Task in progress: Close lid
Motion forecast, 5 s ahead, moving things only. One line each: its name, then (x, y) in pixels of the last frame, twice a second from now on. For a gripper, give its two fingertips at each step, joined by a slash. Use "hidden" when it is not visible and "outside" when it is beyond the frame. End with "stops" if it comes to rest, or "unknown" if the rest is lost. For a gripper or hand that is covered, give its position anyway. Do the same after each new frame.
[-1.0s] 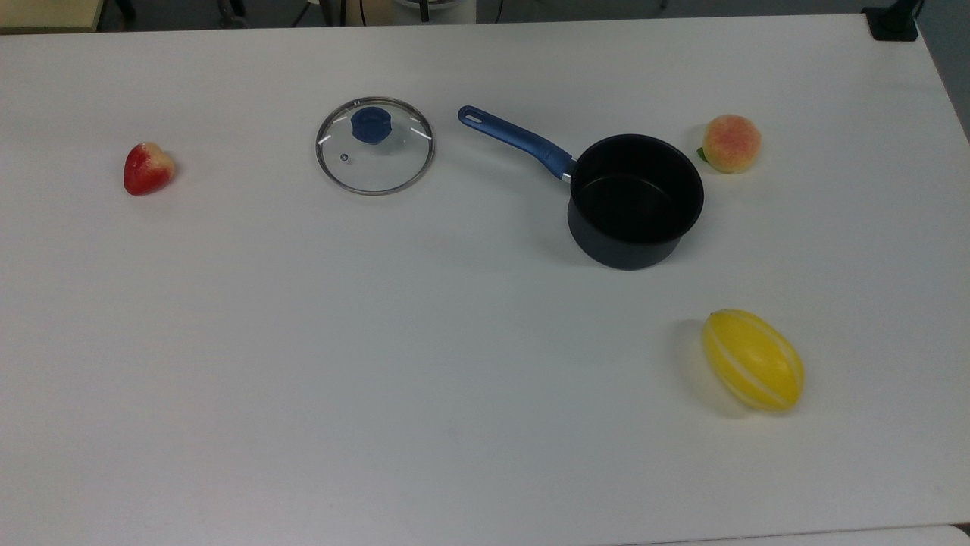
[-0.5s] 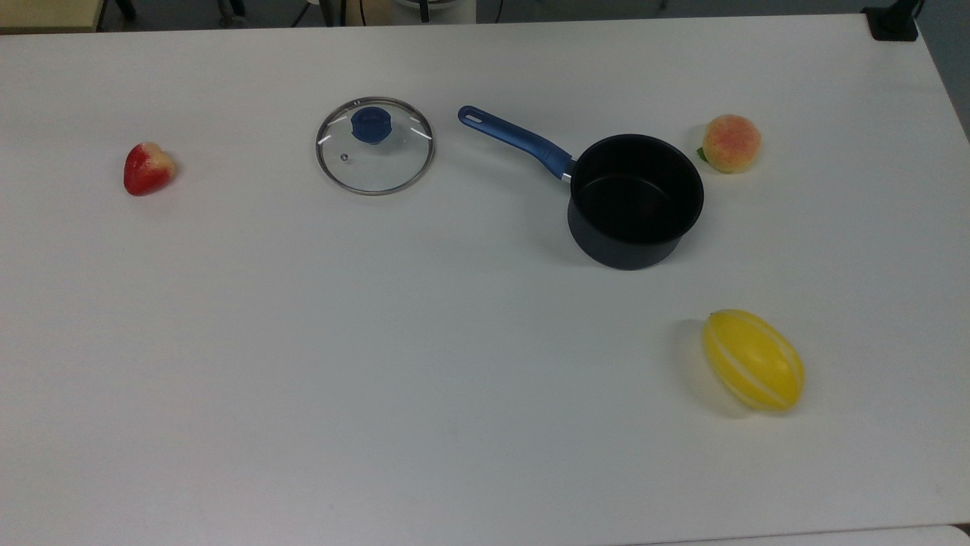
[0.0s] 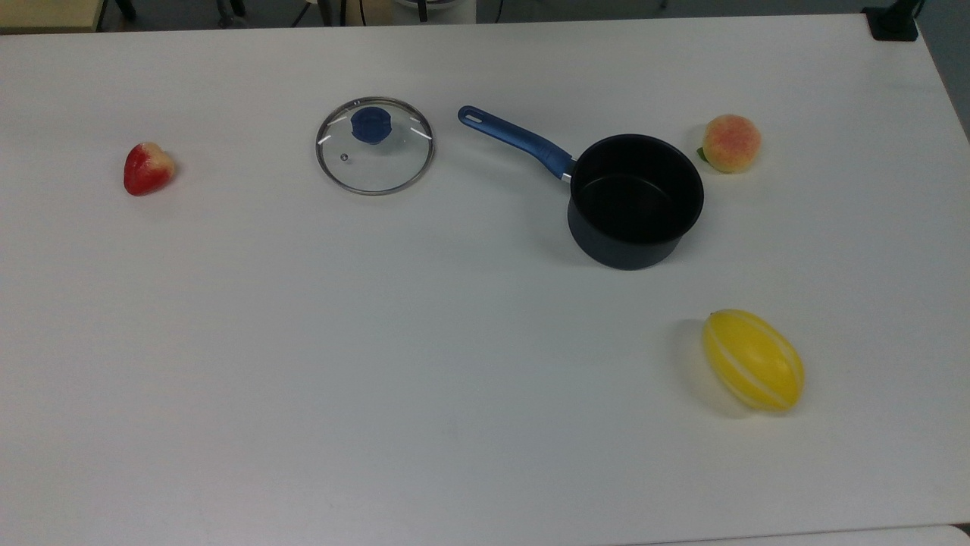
glass lid with blue knob: (374, 146) (374, 146) (374, 146) (374, 146) (374, 146) (375, 146) (377, 146) (364, 146) (358, 115) (471, 92) (578, 108)
gripper: (330, 26)/(416, 22) (311, 21)/(396, 17) (309, 48)/(383, 46) (331, 90)/(398, 92) (344, 115)/(407, 118) (349, 119)/(408, 120) (361, 122)/(398, 122) (347, 121)/(387, 122) (328, 91)/(373, 95) (431, 63)/(480, 61) (556, 76)/(603, 82)

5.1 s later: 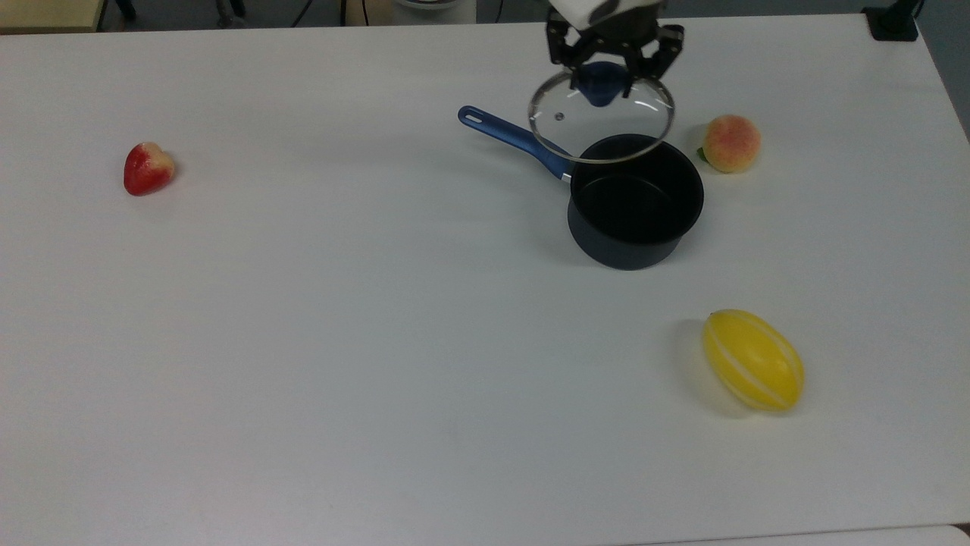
glass lid with blue knob: (602, 114) (640, 170) (647, 189) (647, 181) (641, 168) (642, 166) (644, 170) (645, 178) stops
gripper: (577, 83)/(623, 90) (625, 139)/(668, 151) (631, 159)/(673, 171) (630, 150)/(673, 162) (627, 137)/(668, 152) (628, 137)/(669, 153) (629, 141)/(670, 157) (634, 147)/(674, 163) (624, 140)/(688, 165) (595, 90)/(666, 119) outside/(575, 4)

